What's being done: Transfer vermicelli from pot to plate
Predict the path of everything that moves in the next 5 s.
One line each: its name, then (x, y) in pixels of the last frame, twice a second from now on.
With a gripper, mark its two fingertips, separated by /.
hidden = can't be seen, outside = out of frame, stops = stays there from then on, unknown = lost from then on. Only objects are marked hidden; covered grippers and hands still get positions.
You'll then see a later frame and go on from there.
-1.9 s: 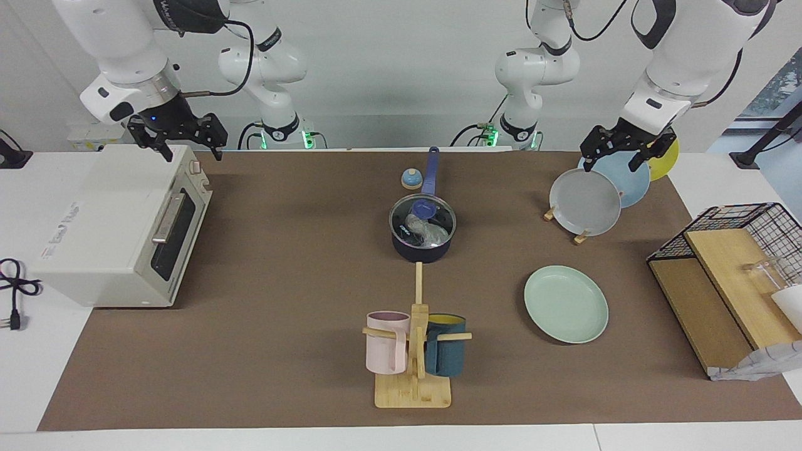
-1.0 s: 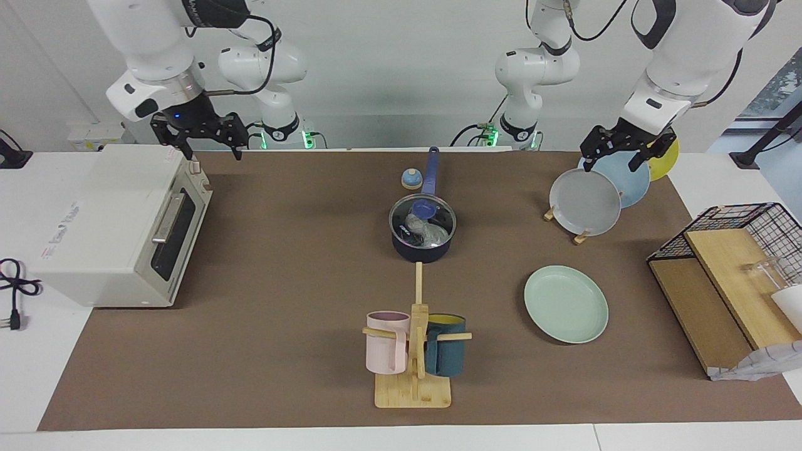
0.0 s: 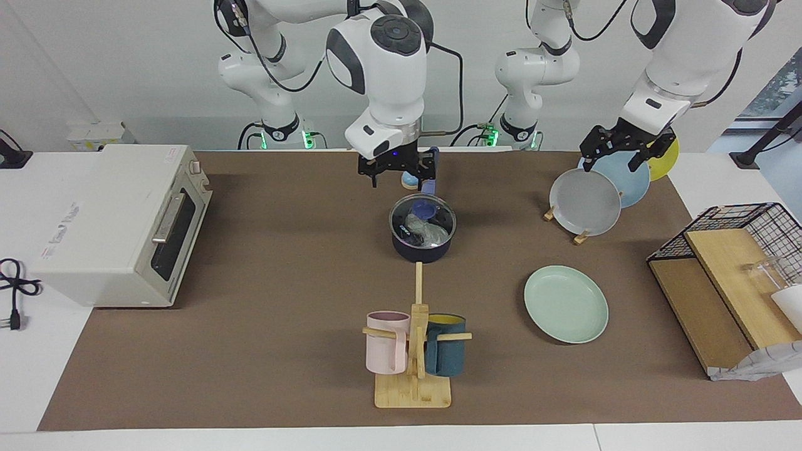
glass lid with blue knob: (422, 220) (422, 220) (422, 220) (422, 220) (424, 220) (425, 220) (424, 220) (412, 223) (362, 242) (316, 258) (276, 274)
robot's left gripper: (589, 168)/(632, 167) (589, 168)/(632, 167) (589, 168)/(632, 167) (589, 168)/(631, 167) (588, 168)/(630, 167) (588, 168)/(630, 167) (588, 168)/(630, 168) (587, 168)/(629, 168) (583, 169)/(626, 170) (579, 170)/(622, 171) (510, 177)/(551, 177)
robot's right gripper: (377, 184)/(418, 188) (401, 195)/(438, 198) (409, 199)/(444, 203) (410, 205)/(443, 208) (412, 207)/(439, 210) (413, 209)/(437, 211) (413, 210)/(437, 212) (403, 209)/(428, 211) (353, 226)/(380, 226) (284, 249)/(312, 245) (256, 269)/(283, 263)

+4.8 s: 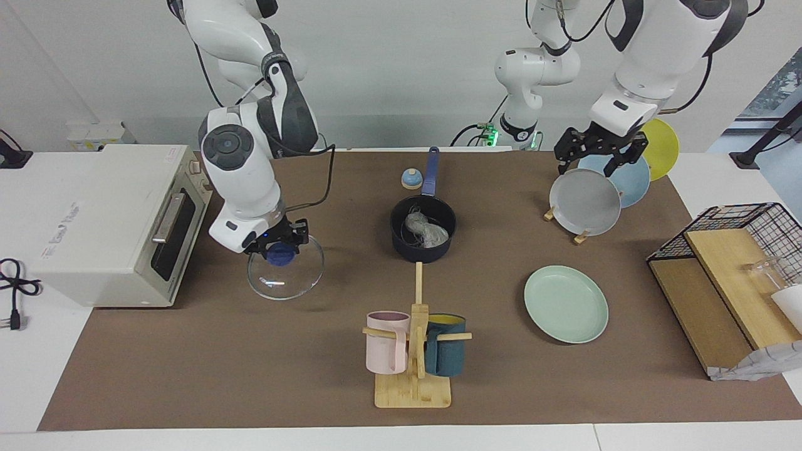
glass lid with blue knob: (284, 268) (260, 284) (257, 292) stops
white vermicelli bundle: (426, 231) (426, 231) (426, 231) (426, 231) (426, 231) (426, 231) (425, 232) (441, 220) (498, 216) (555, 235) (559, 259)
robot's left gripper: (541, 175)/(584, 175) (453, 186)/(492, 188) (413, 212)/(448, 214) (406, 217)/(439, 218) (403, 222)/(435, 223) (406, 228)/(434, 229) (420, 231)/(426, 231) (437, 211)/(441, 211) (496, 203)/(500, 203) (577, 241)/(581, 240) (573, 277)/(577, 277)
robot's right gripper: (261, 262)/(289, 257) (242, 274)/(269, 268) (242, 283)/(268, 277) (240, 286)/(266, 280) (243, 287)/(269, 281) (235, 288)/(272, 279) (214, 258)/(255, 250) (194, 199)/(240, 193) (193, 165)/(239, 160) (186, 166)/(232, 163) (184, 162)/(231, 160)

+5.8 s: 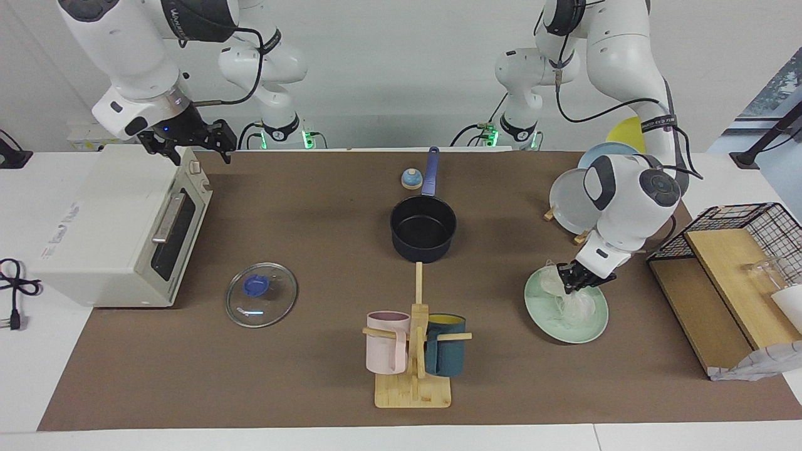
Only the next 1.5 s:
robot's left gripper: (571, 295)/(574, 296) (567, 290)/(593, 292) (585, 226)/(626, 226) (578, 182)/(618, 180)
robot's right gripper: (180, 162)/(226, 160) (166, 163)/(212, 163) (162, 169)/(207, 170) (162, 169)/(207, 169)

